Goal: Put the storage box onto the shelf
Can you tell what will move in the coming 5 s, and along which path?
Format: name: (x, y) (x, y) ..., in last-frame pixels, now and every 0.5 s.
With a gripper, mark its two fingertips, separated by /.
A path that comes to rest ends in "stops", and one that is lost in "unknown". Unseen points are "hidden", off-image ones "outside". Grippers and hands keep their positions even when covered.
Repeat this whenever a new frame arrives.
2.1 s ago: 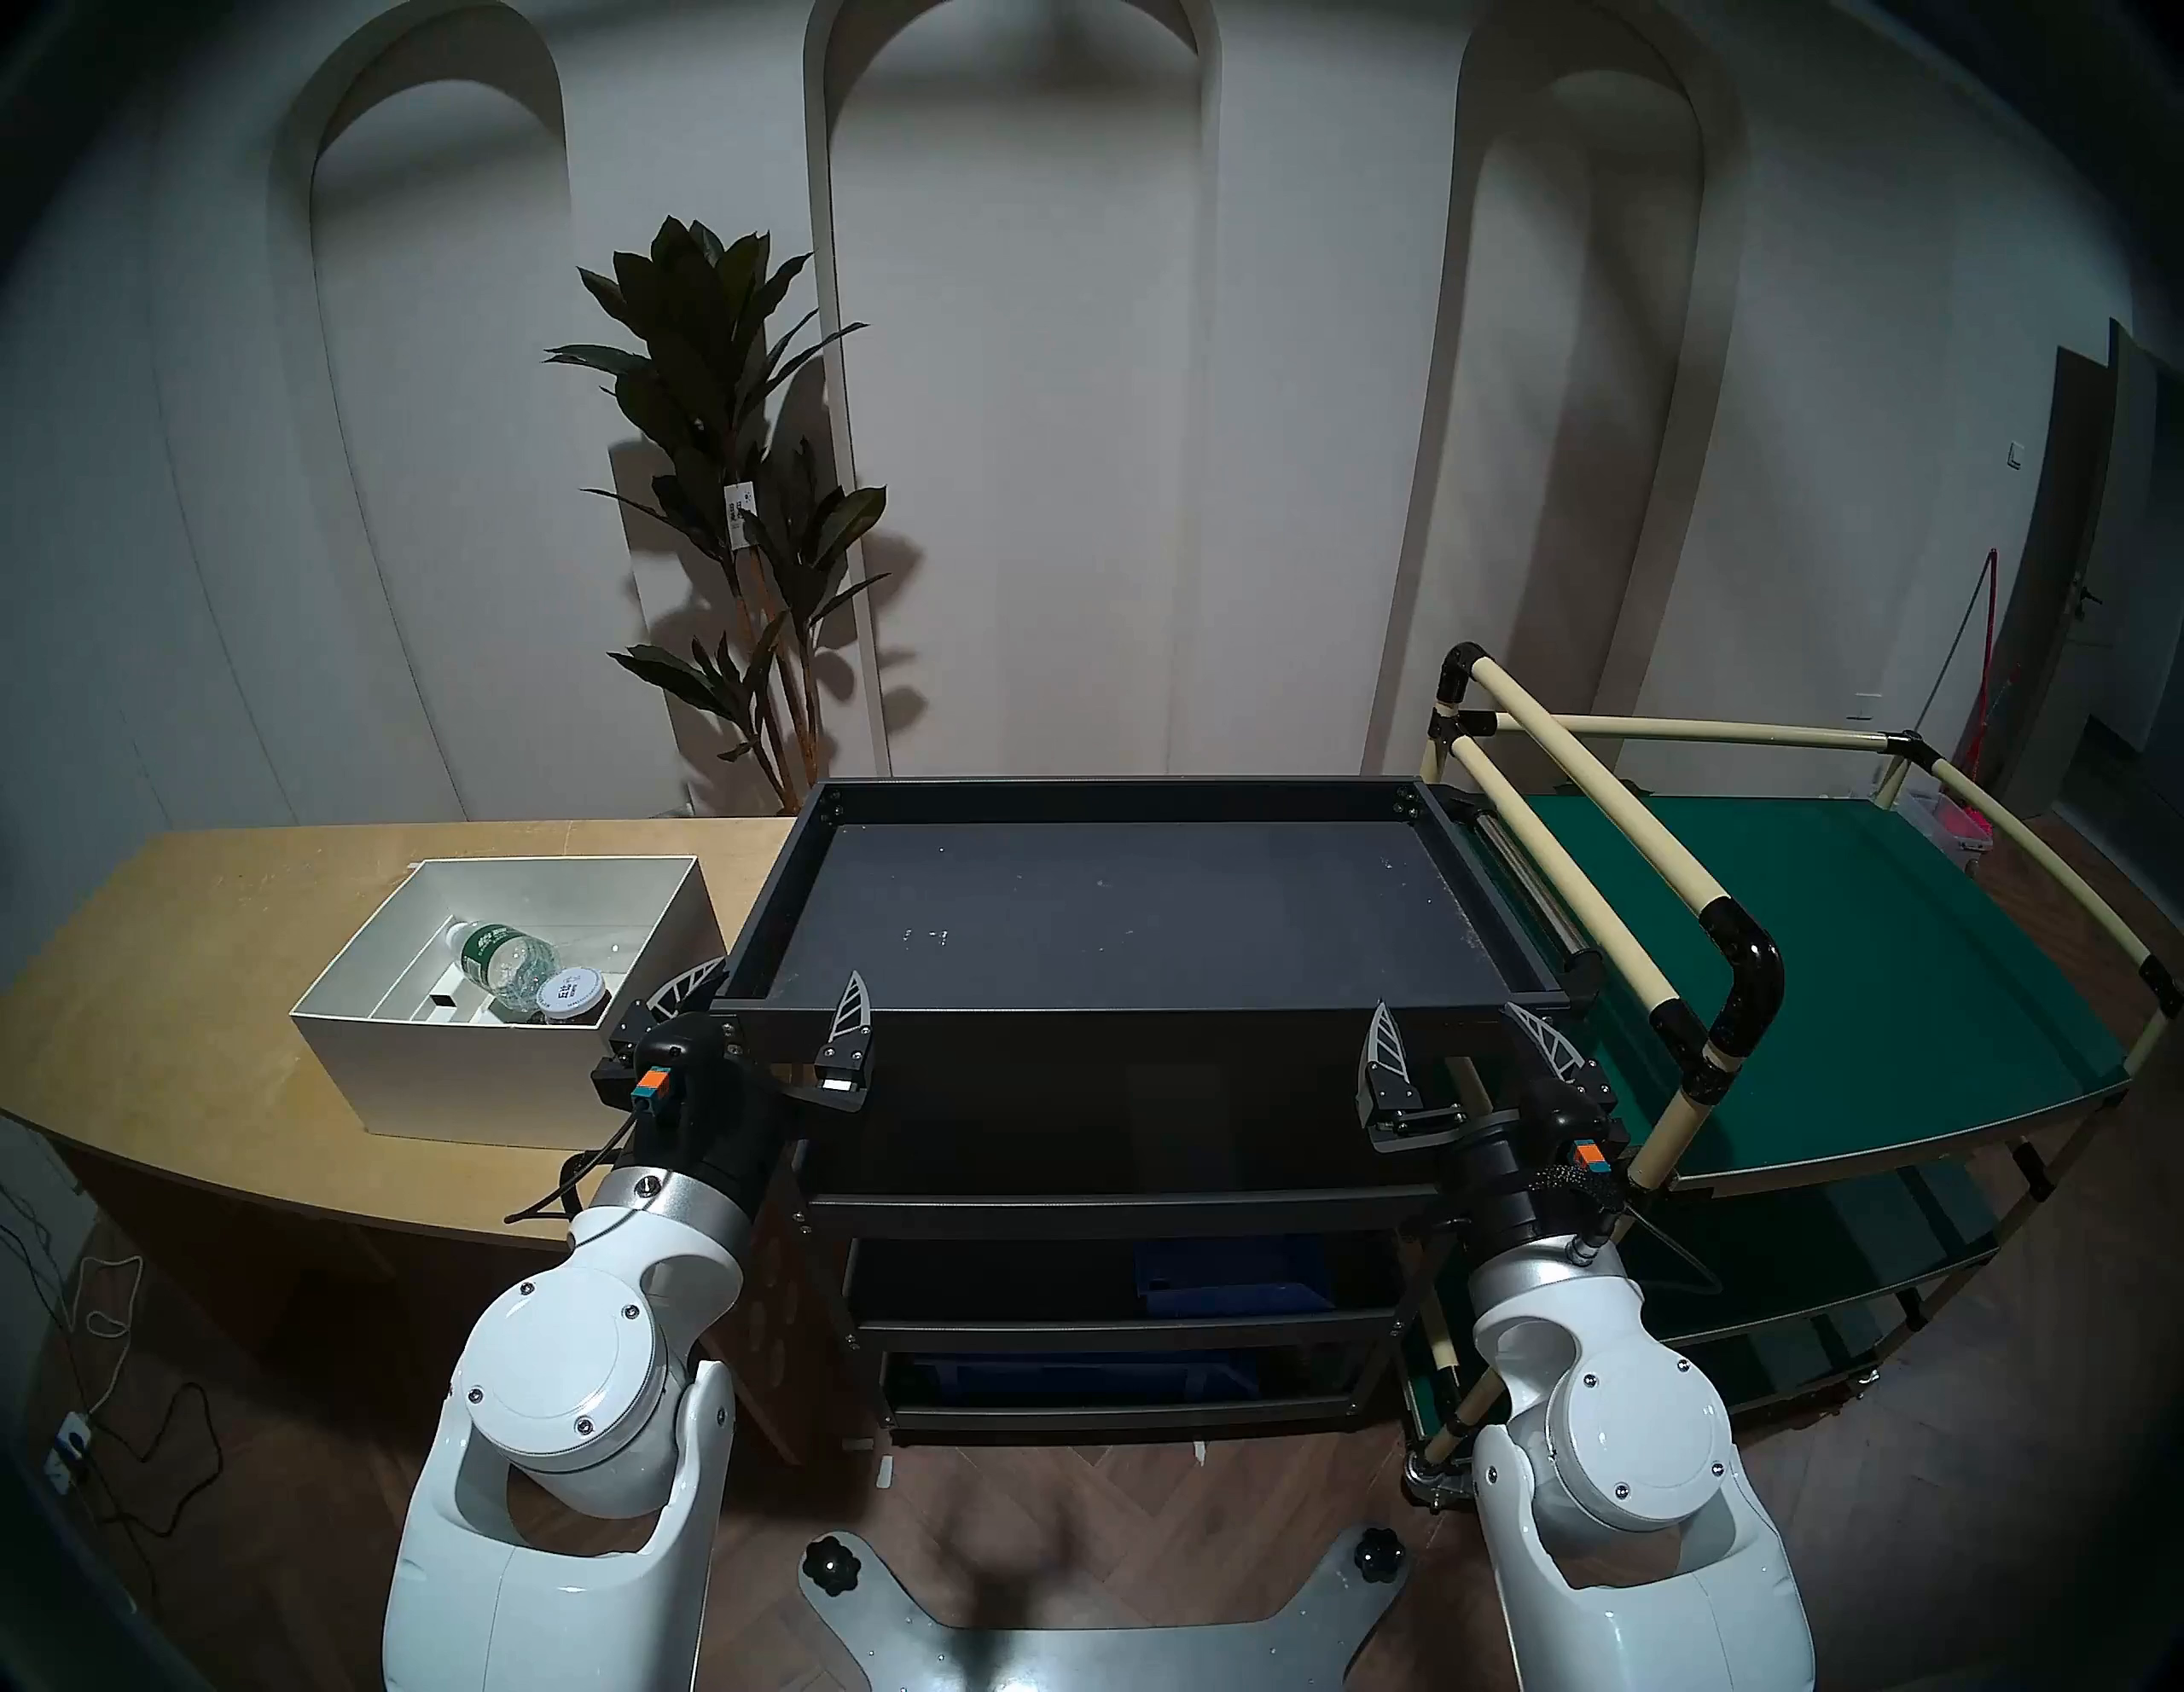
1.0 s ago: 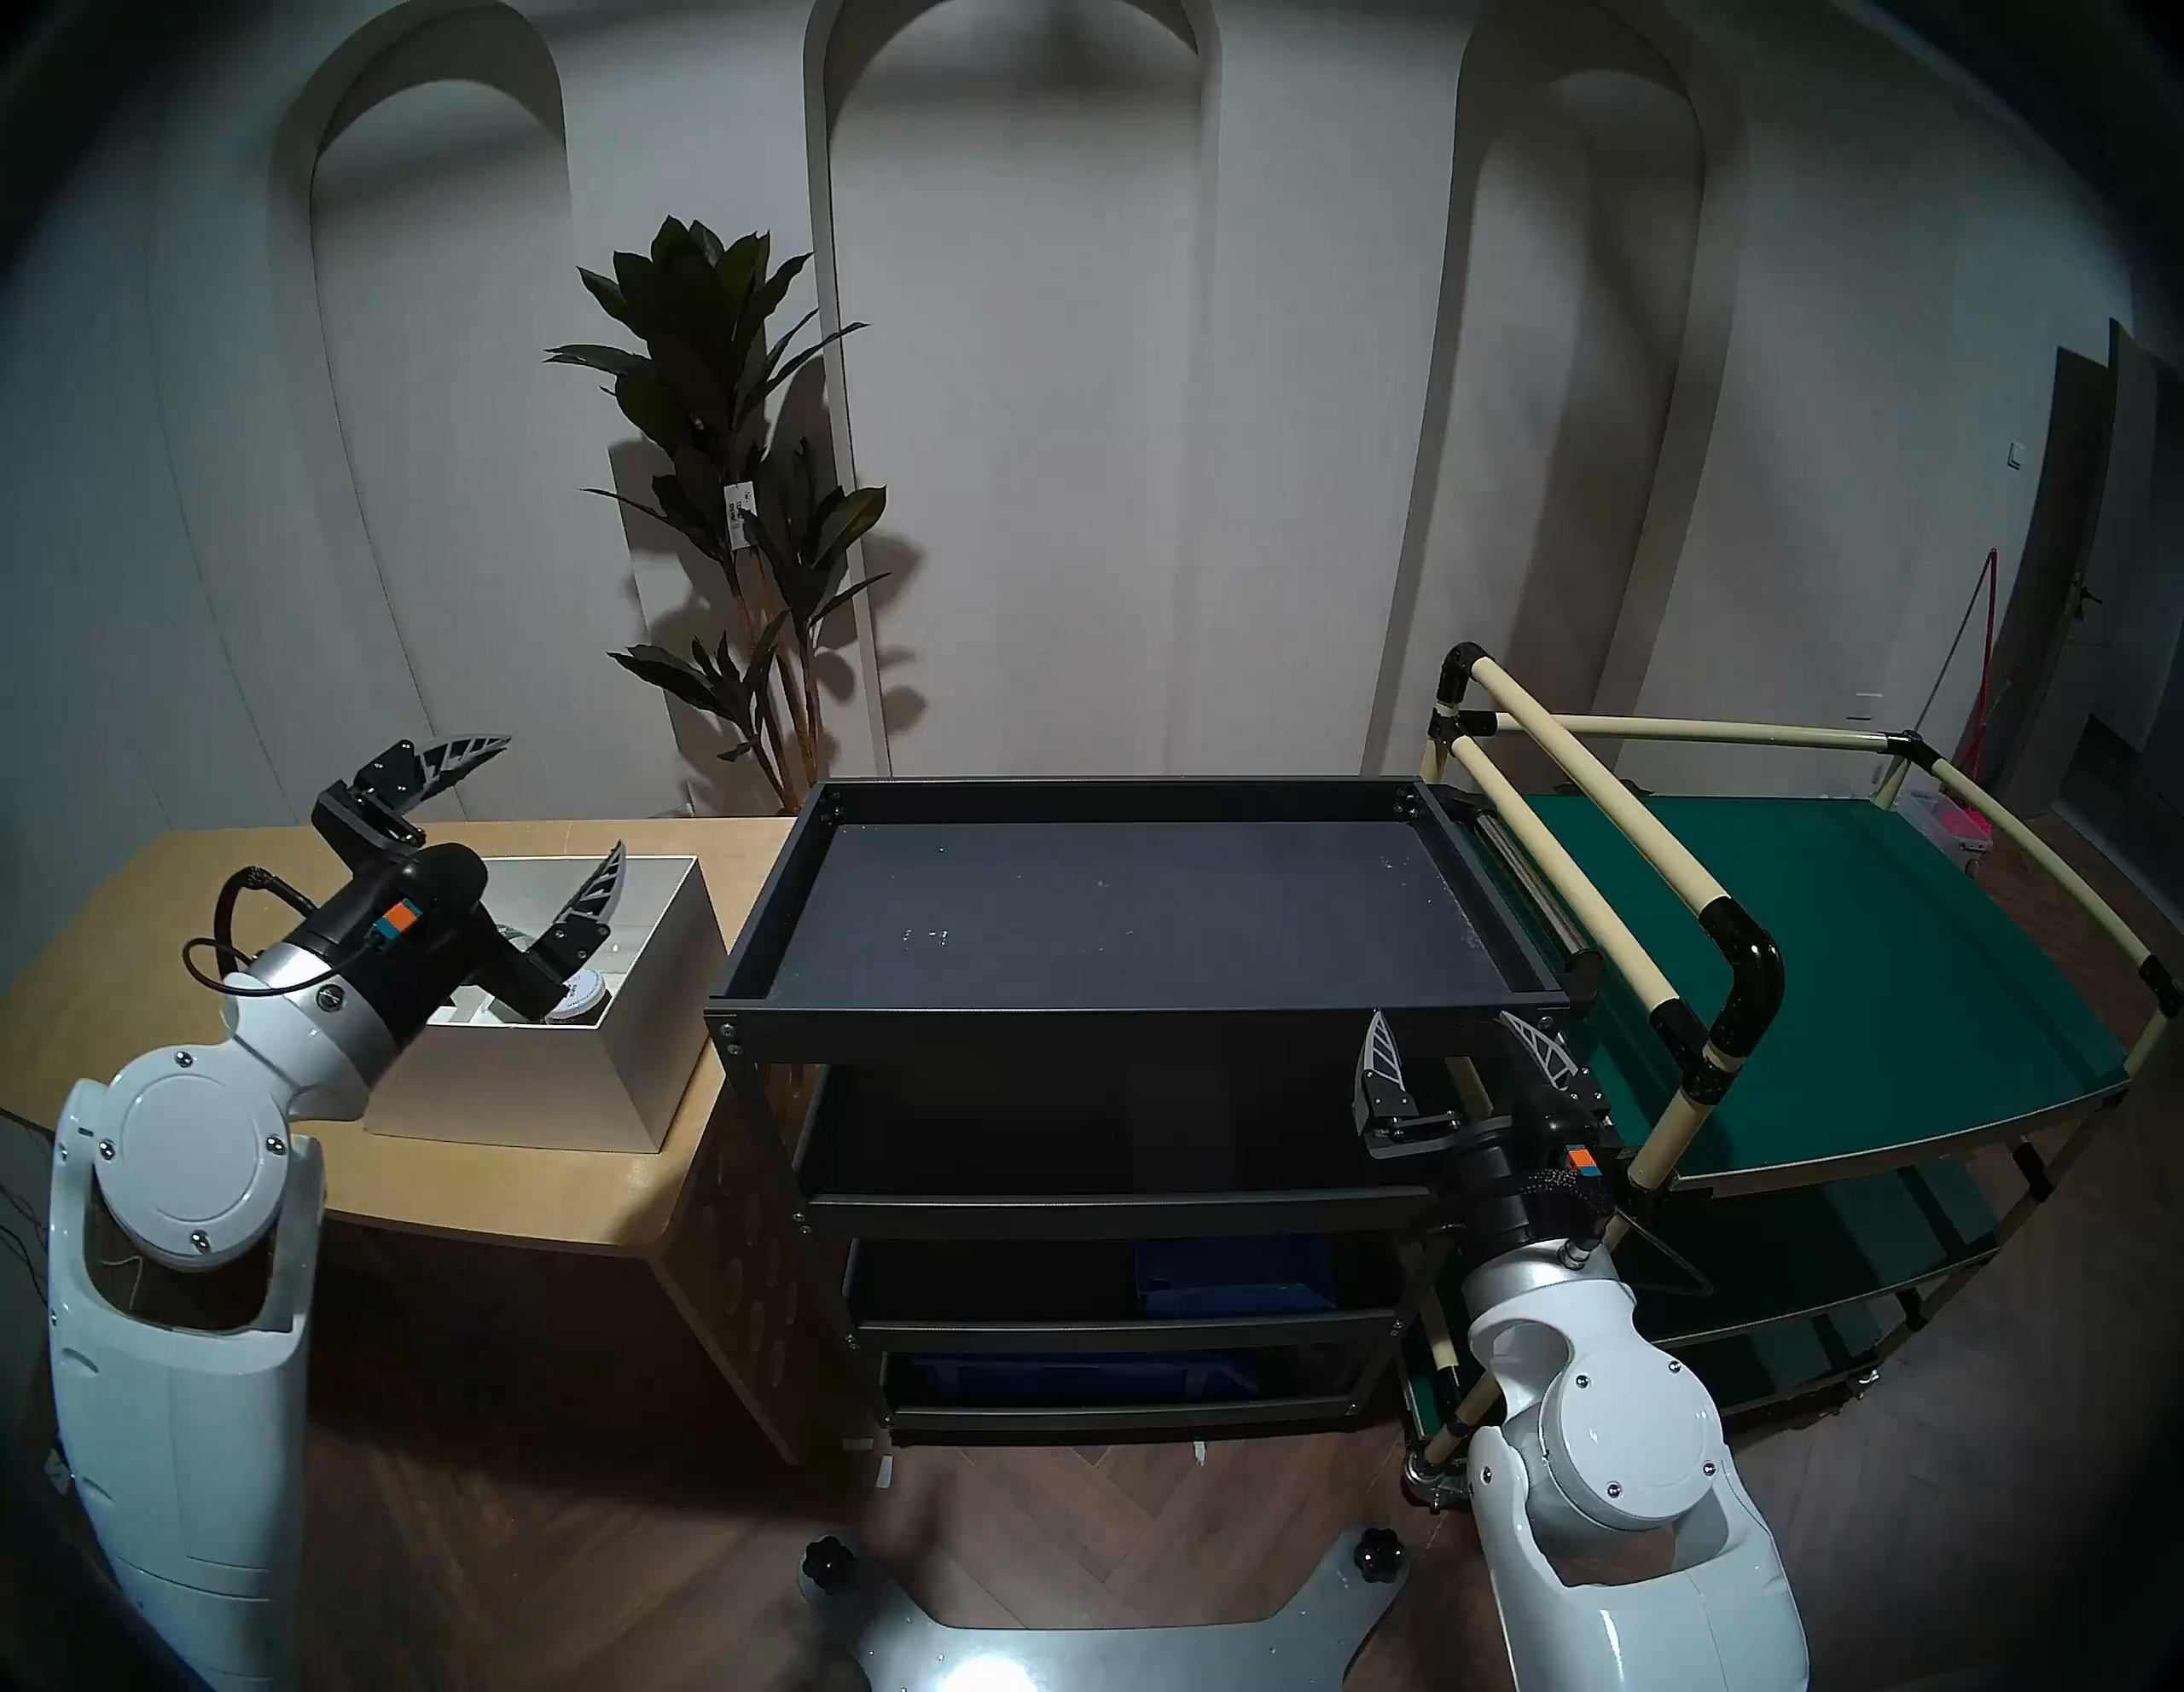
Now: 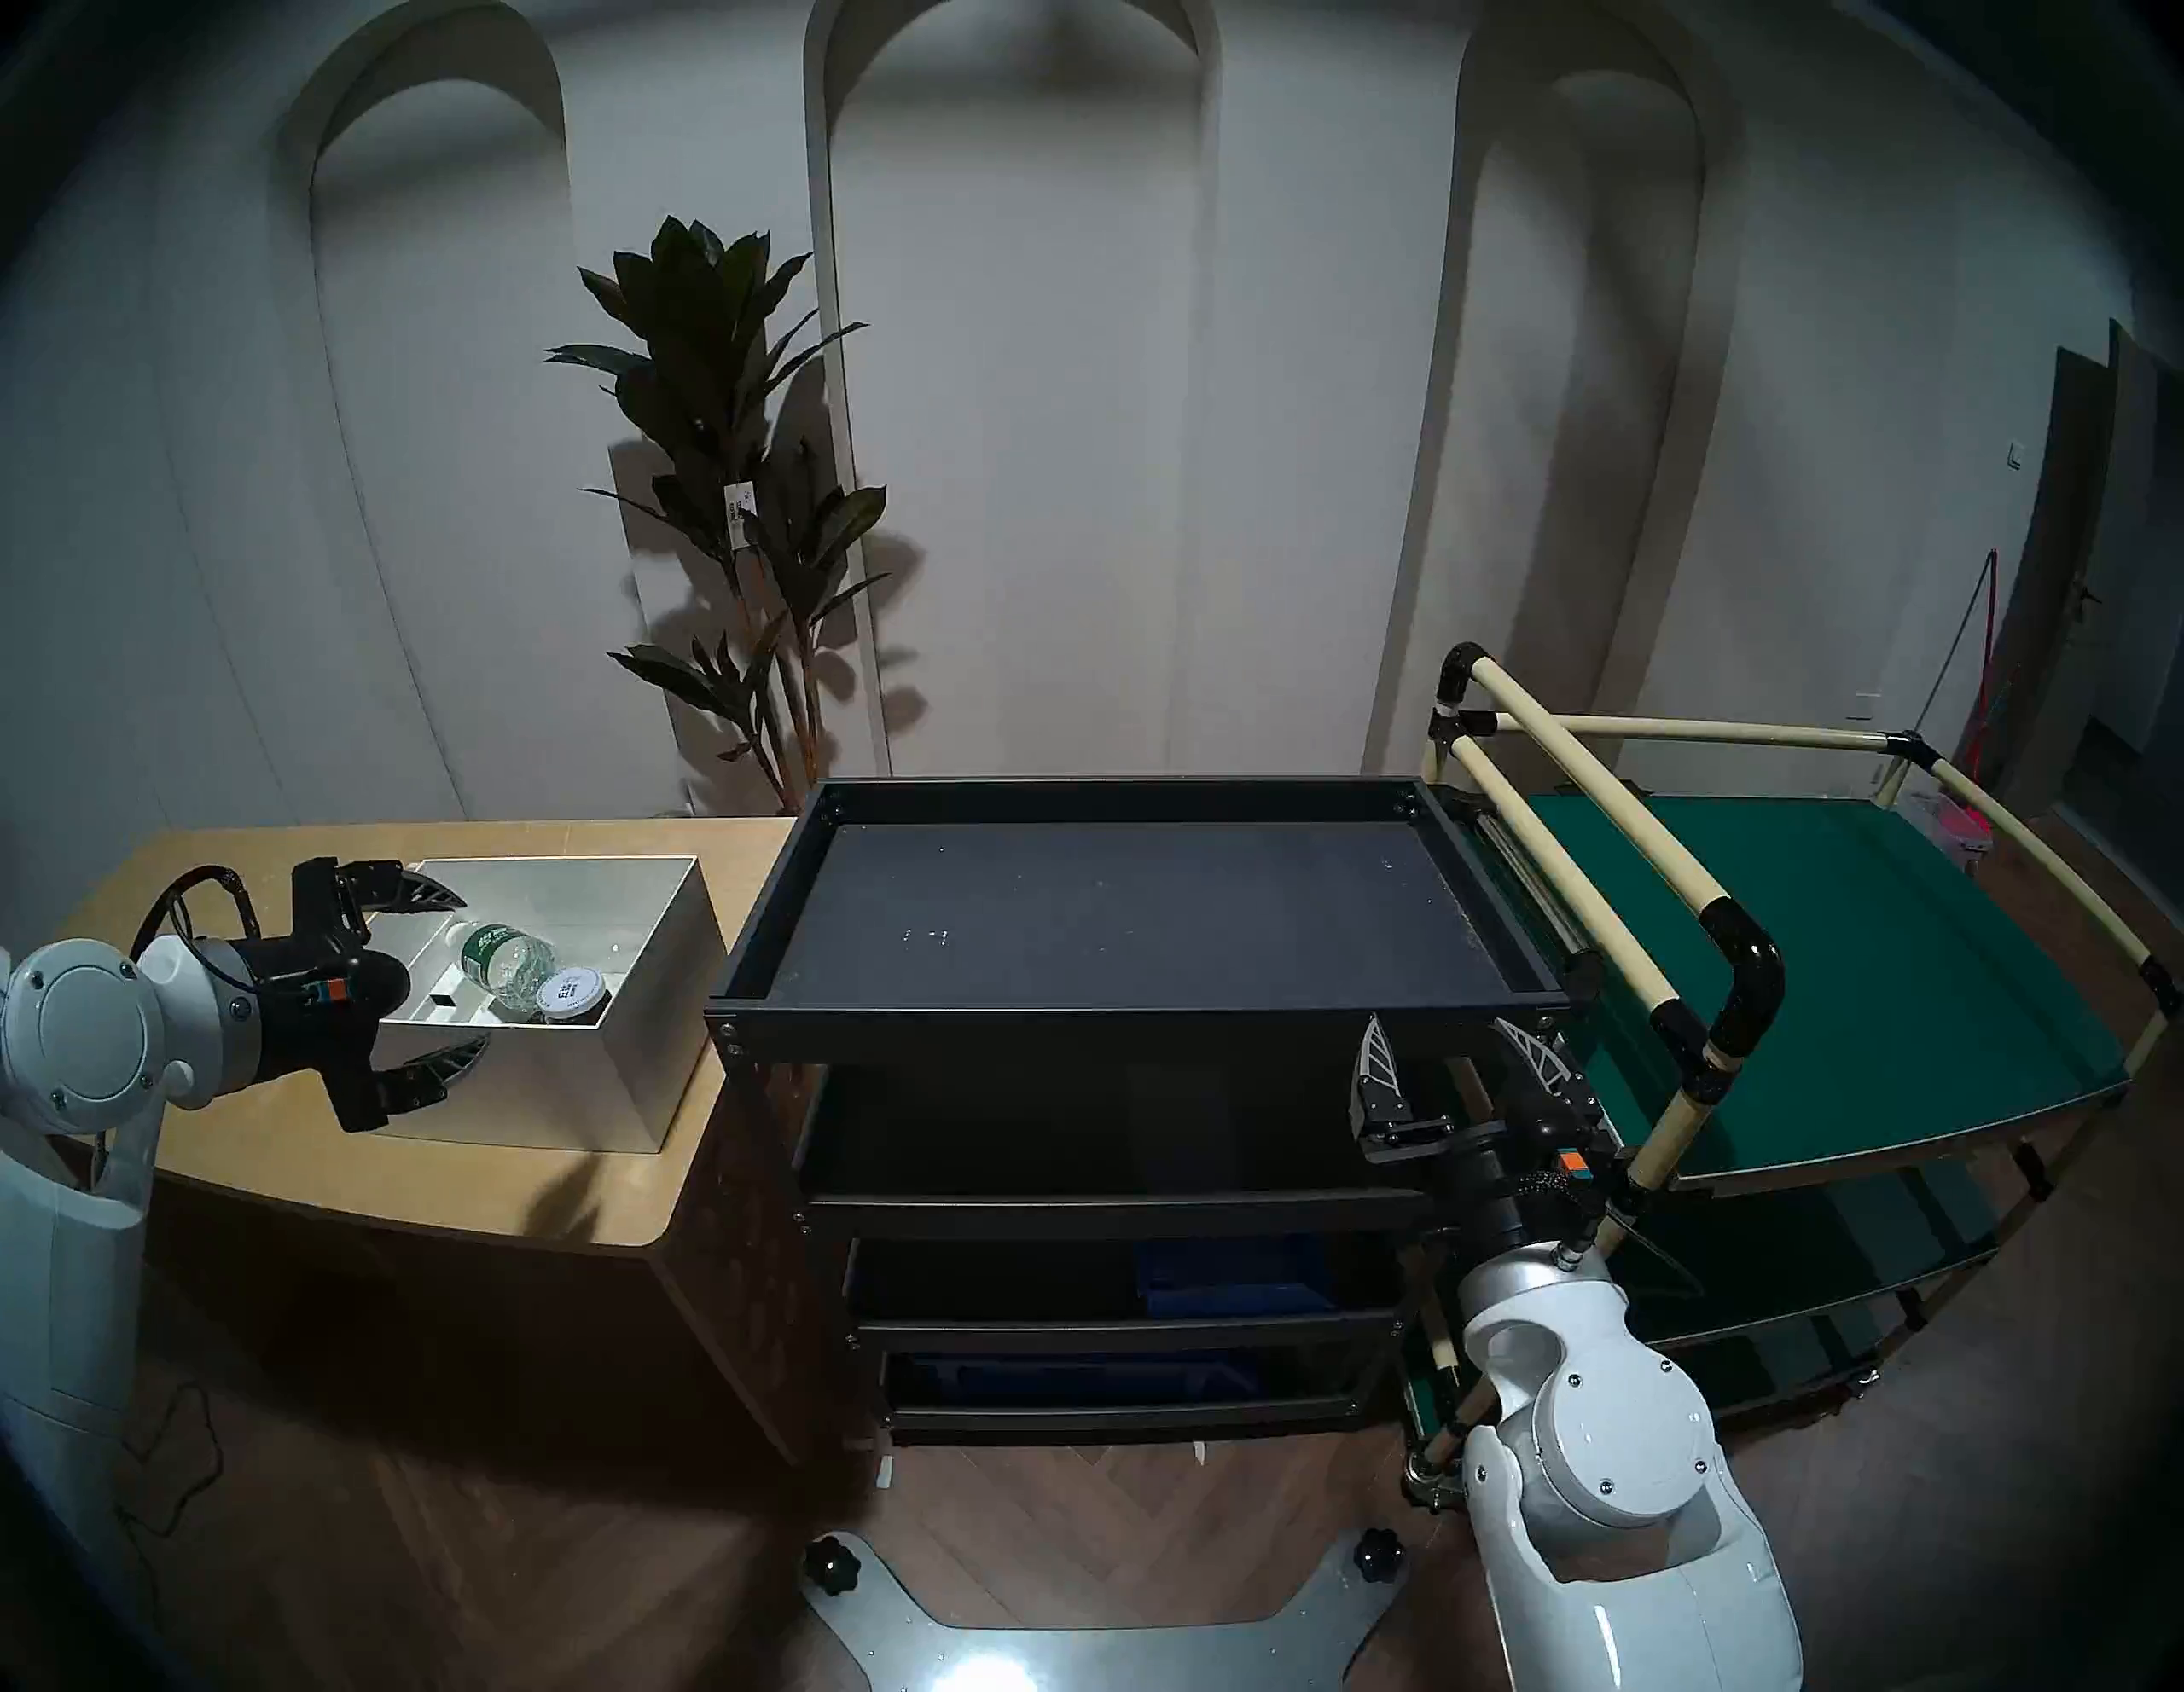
robot's left gripper: (465, 907)/(487, 1028) (451, 986)/(423, 1110) (400, 995)/(341, 1106) (377, 1011)/(303, 1110) (337, 936)/(267, 1036) (349, 908)/(282, 1011) (404, 877)/(344, 984) (453, 861)/(405, 972) (504, 935)/(462, 1044) (526, 966)/(491, 1073) (531, 981)/(503, 1086)

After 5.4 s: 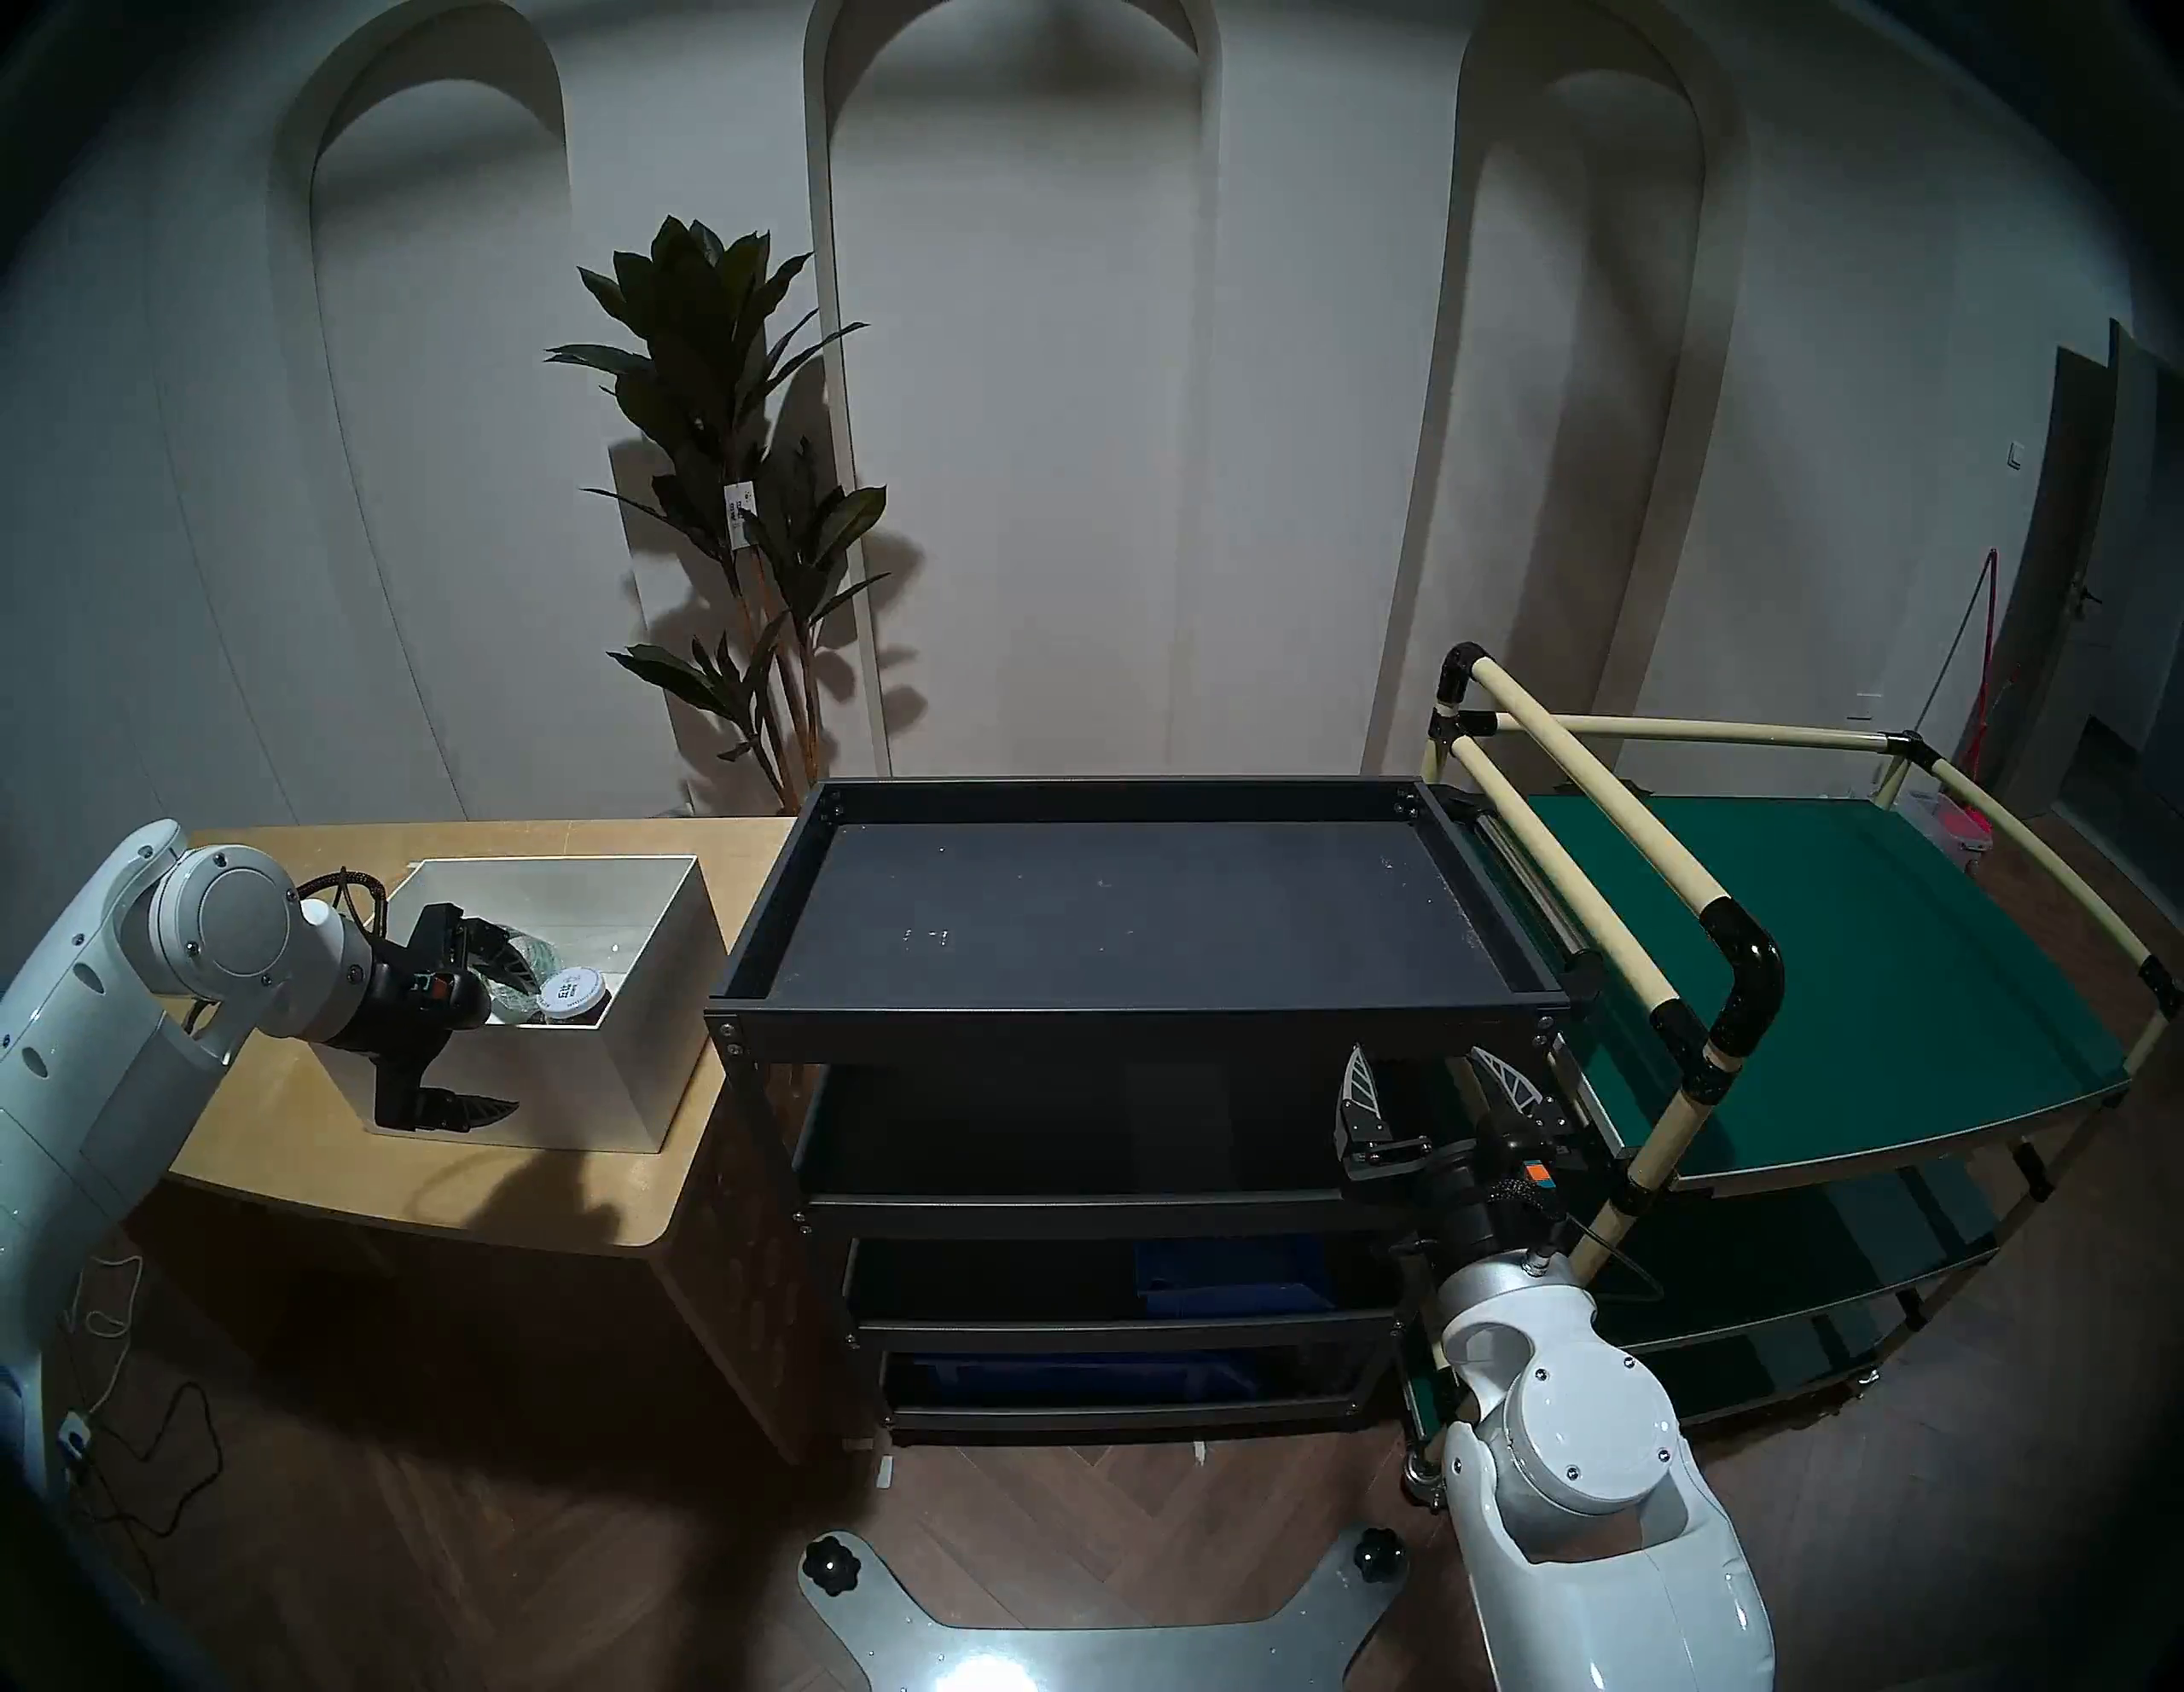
white storage box: (519, 999) (519, 999) (519, 995) (519, 989) (517, 978) (516, 968) (519, 961) (529, 942) (528, 890) (525, 829) (532, 771)
robot's left gripper: (534, 993)/(512, 1097) (550, 1012)/(534, 1114) (577, 1035)/(565, 1133) (596, 1018)/(590, 1114) (603, 1039)/(602, 1060) (602, 1032)/(602, 1052) (595, 1036)/(593, 1056) (593, 1017)/(589, 1037) (579, 976)/(573, 996) (575, 911)/(568, 932) (591, 854)/(585, 875)

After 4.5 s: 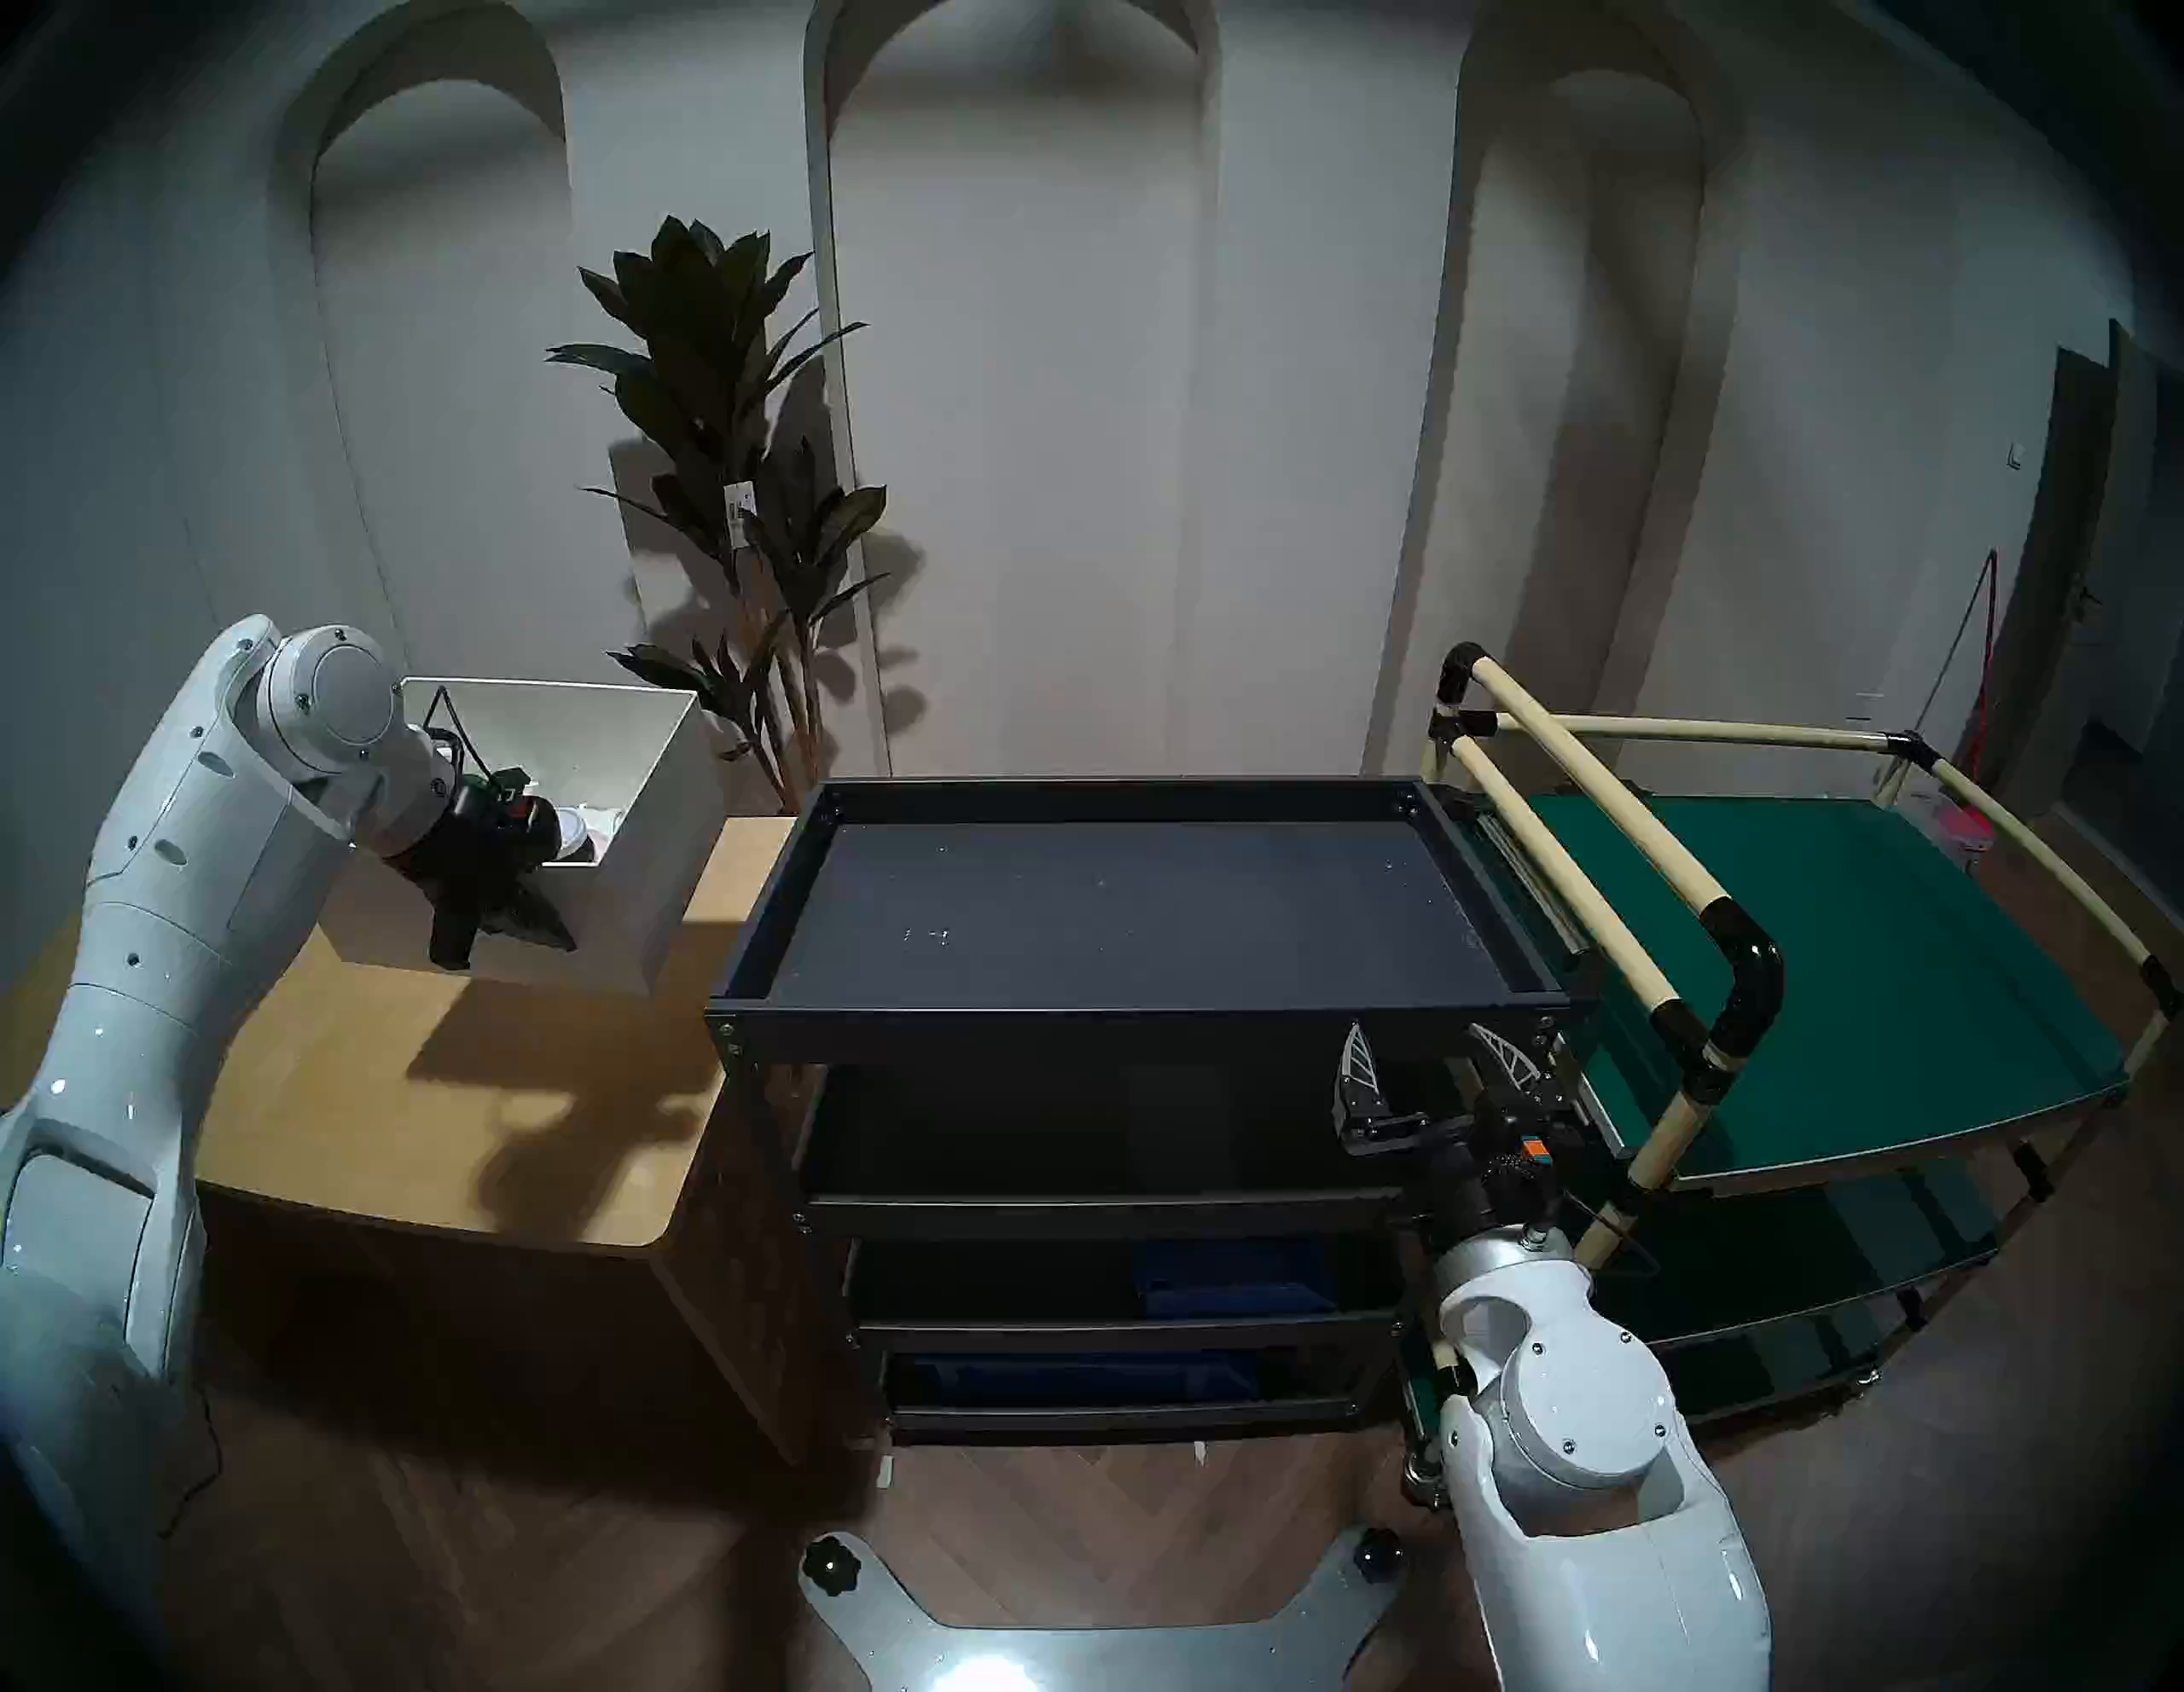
white storage box: (525, 829) (532, 771) (614, 730) (722, 704) (839, 708) (912, 743) (974, 785) (1035, 827) (1050, 843) (1054, 852) (1057, 861)
robot's left gripper: (575, 911)/(568, 932) (591, 854)/(585, 875) (677, 812)/(671, 834) (789, 777)/(785, 799) (940, 759)/(938, 781) (1036, 744)/(1036, 765) (1129, 769)/(1129, 789) (1164, 852)/(1166, 869) (1174, 885)/(1176, 901) (1189, 928)/(1191, 942) (1208, 873)/(1215, 941)

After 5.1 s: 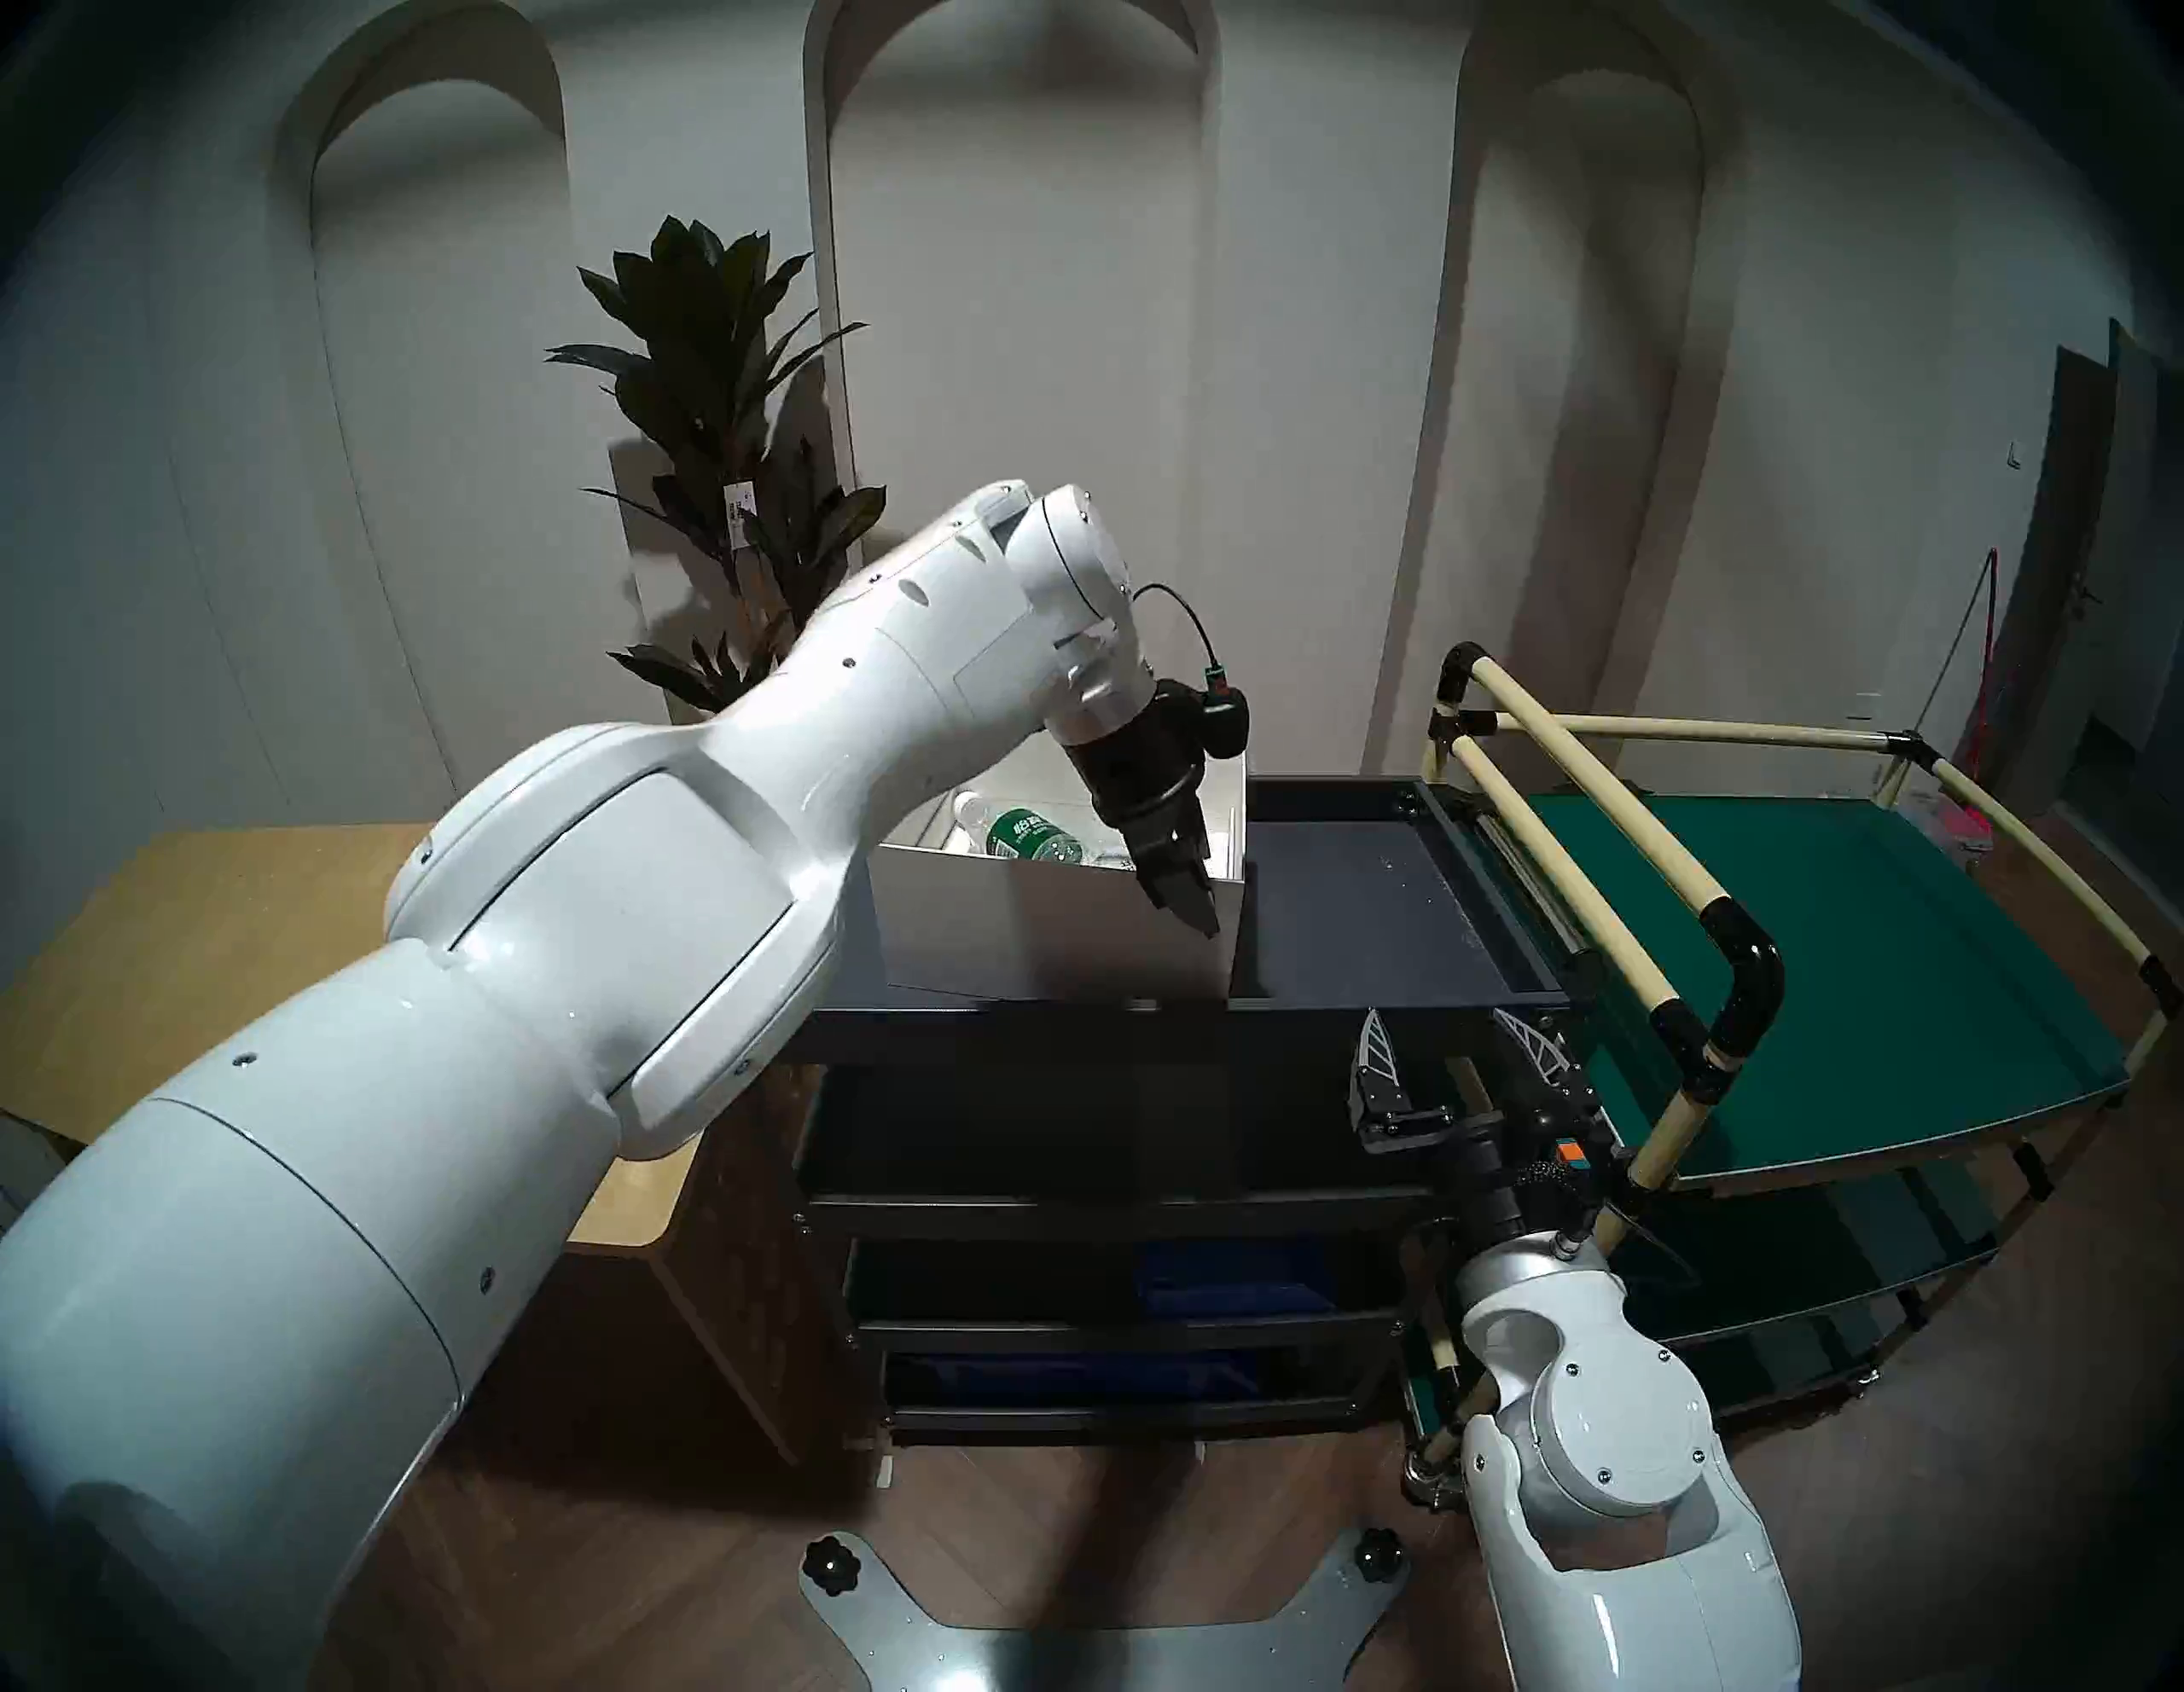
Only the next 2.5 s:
robot's left gripper: (1210, 861)/(1216, 929) (1219, 734)/(1223, 803) (1221, 476)/(1224, 558) (1014, 200)/(1048, 284) (824, 311)/(878, 366) (741, 439)/(801, 477)

